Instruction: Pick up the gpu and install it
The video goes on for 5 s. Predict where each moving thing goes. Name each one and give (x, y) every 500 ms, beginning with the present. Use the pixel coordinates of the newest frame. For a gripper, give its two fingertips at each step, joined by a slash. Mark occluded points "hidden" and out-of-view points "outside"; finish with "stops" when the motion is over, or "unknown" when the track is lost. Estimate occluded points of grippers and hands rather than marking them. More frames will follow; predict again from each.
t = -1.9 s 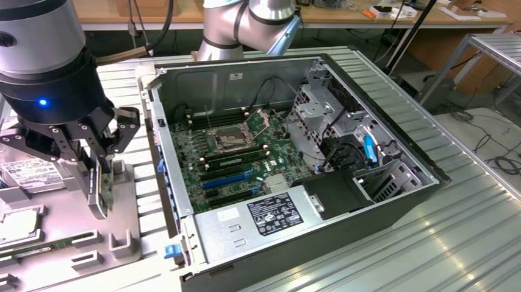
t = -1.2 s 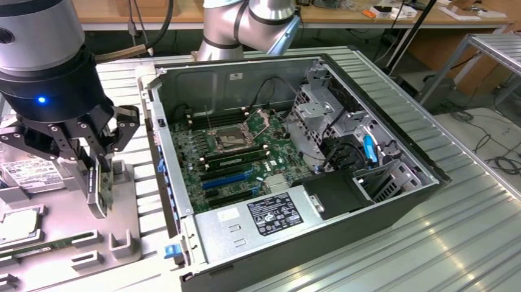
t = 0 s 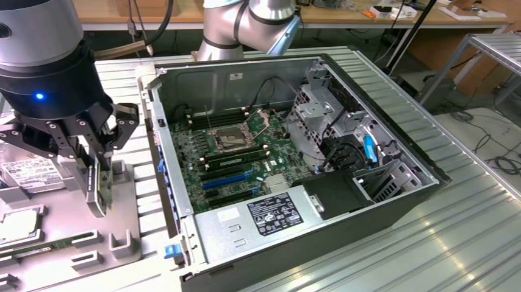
graphics card: (99, 179) (98, 179) (98, 178) (97, 177) (97, 177) (97, 176) (97, 176) (96, 175) (95, 172) stops
gripper: (106, 165)/(91, 167) (106, 164)/(91, 166) (105, 164)/(91, 166) (105, 163)/(90, 165) (105, 162)/(90, 165) (104, 162)/(90, 164) (104, 162)/(90, 164) (104, 161)/(89, 163) (102, 157)/(87, 159) stops

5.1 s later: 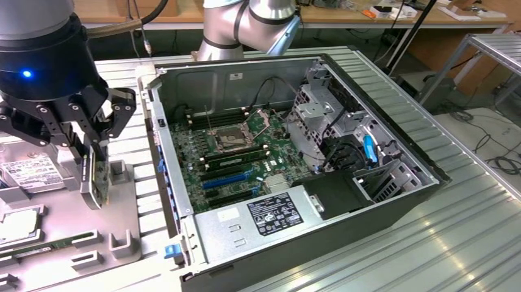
graphics card: (94, 170) (93, 169) (92, 168) (92, 165) (91, 163) (89, 160) (88, 157) (87, 155) (85, 152) (84, 149) (82, 147)
gripper: (101, 155)/(86, 157) (101, 155)/(86, 157) (101, 154)/(86, 156) (100, 152)/(85, 154) (99, 149)/(83, 151) (97, 146)/(81, 148) (96, 143)/(80, 145) (95, 140)/(79, 142) (94, 138)/(78, 140) (93, 135)/(76, 137) (91, 132)/(74, 134)

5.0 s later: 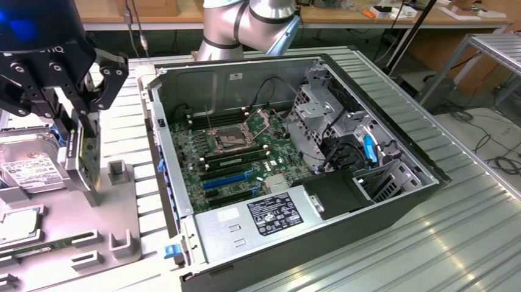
graphics card: (82, 147) (84, 144) (85, 141) (87, 138) (89, 136) (96, 135) (103, 133) (109, 132) (116, 130) (122, 128) (128, 126)
gripper: (91, 132)/(74, 134) (90, 128)/(73, 130) (89, 125)/(71, 127) (87, 122)/(69, 124) (98, 121)/(81, 122) (106, 119)/(89, 121) (113, 118)/(96, 120) (113, 118)/(97, 120) (115, 118)/(98, 120) (120, 117)/(104, 119) (135, 115)/(119, 117)

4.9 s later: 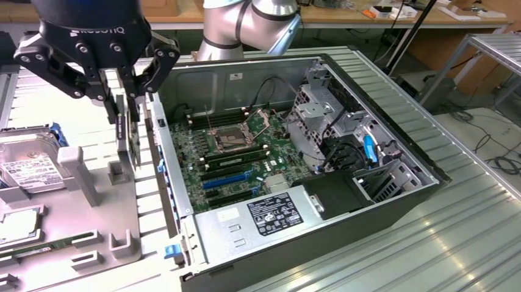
graphics card: (127, 127) (133, 125) (140, 122) (146, 121) (151, 119) (156, 117) (161, 116) (169, 116) (177, 115) (183, 114) (189, 114)
gripper: (133, 115)/(117, 117) (140, 114)/(125, 116) (146, 114)/(131, 115) (154, 113)/(138, 114) (157, 112)/(142, 113) (164, 111)/(149, 113) (168, 110)/(154, 112) (177, 109)/(163, 111) (183, 108)/(169, 110) (189, 108)/(175, 109) (194, 107)/(181, 108)

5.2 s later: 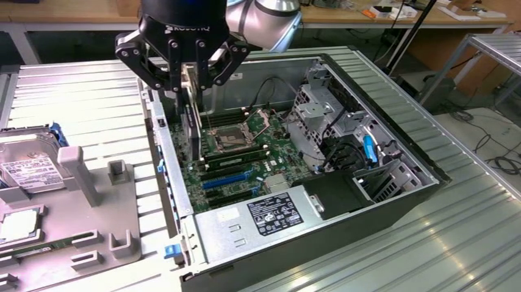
graphics card: (191, 114) (197, 113) (203, 113) (209, 112) (215, 112) (221, 111) (227, 110) (231, 110) (236, 109) (240, 109) (243, 108)
gripper: (196, 107)/(183, 108) (201, 106)/(187, 107) (207, 105)/(193, 106) (212, 104)/(199, 106) (220, 103)/(207, 105) (225, 103)/(212, 104) (231, 102)/(218, 103) (235, 101)/(222, 102) (239, 100)/(227, 101) (243, 100)/(231, 101) (247, 99)/(236, 100)

